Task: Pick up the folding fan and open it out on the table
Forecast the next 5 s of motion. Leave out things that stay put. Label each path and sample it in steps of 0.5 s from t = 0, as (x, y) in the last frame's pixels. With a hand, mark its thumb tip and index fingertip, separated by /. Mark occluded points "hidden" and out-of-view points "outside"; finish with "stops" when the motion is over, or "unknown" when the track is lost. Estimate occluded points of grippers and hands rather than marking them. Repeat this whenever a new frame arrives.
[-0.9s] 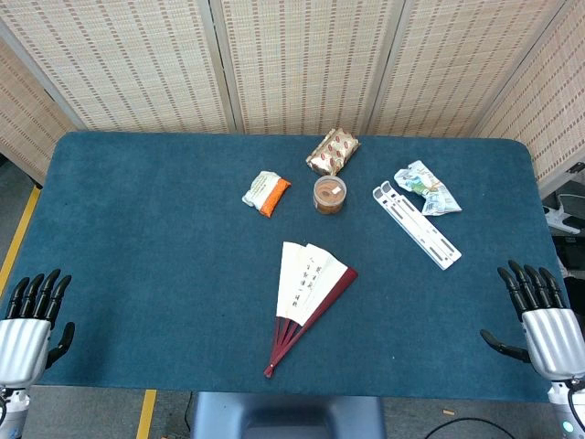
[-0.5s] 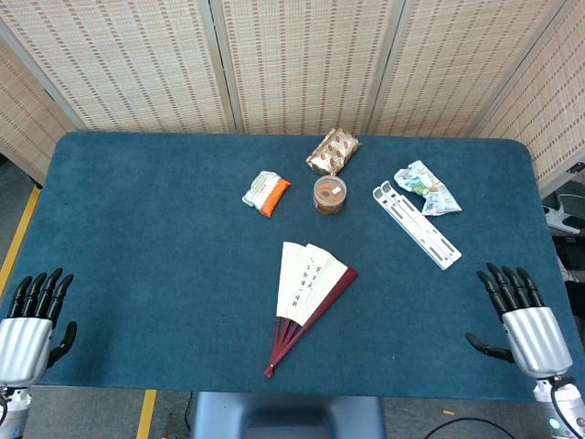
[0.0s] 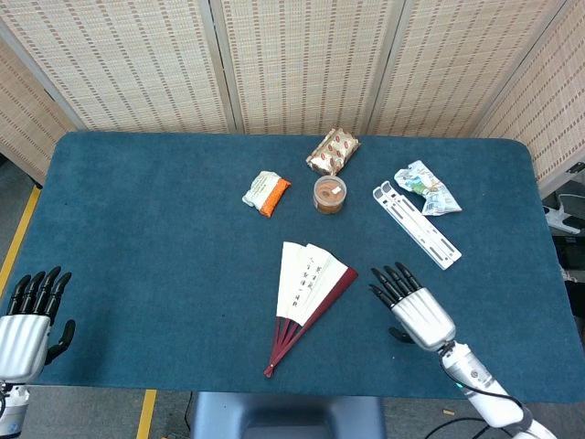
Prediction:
white paper folding fan with dark red ribs: (306, 294) (306, 294) (306, 294) (303, 293) (295, 288) (269, 276) (234, 260) (206, 247) (196, 242) (186, 235) (194, 241)
left robot hand: (71, 321)/(69, 273) (71, 319)/(68, 272) (67, 319)/(63, 272) (66, 318)/(62, 270) (73, 316)/(70, 268) (92, 310)/(89, 261) (128, 307)/(130, 258) (160, 295)/(161, 247) (167, 278)/(162, 232) (156, 260)/(155, 236) (130, 249)/(126, 236)
right robot hand: (390, 329)/(371, 286) (332, 300)/(322, 273) (306, 294)/(298, 271) (300, 291)/(291, 267) (290, 275)/(281, 251) (275, 243)/(266, 218) (247, 234)/(243, 208) (224, 229)/(224, 203) (216, 223)/(218, 198) (212, 220)/(214, 199) (229, 213)/(230, 191)

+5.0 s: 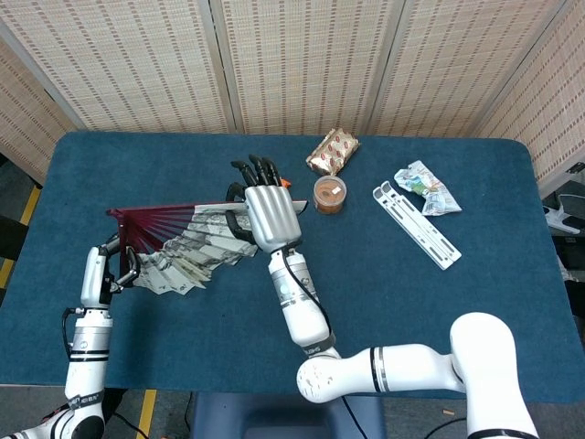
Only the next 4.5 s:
white paper folding fan with dark red ribs: (194, 241) (187, 239) (191, 232) (188, 229) (189, 242) (177, 260) (174, 274) (187, 286) (192, 287) (188, 280)
left robot hand: (130, 249)/(126, 236) (118, 240)/(120, 227) (125, 237)/(118, 203) (127, 248)/(117, 198) (124, 263)/(126, 216) (117, 279)/(125, 238) (118, 298)/(131, 261) (131, 317)/(146, 270) (137, 319)/(149, 265) (99, 309)/(112, 261)
right robot hand: (229, 213)/(230, 191) (264, 208)/(266, 186) (272, 220)/(272, 201) (286, 250)/(285, 232) (304, 267)/(293, 230) (334, 293)/(318, 252) (359, 297)/(342, 255) (372, 297)/(359, 251) (377, 300)/(365, 254) (380, 303)/(369, 257)

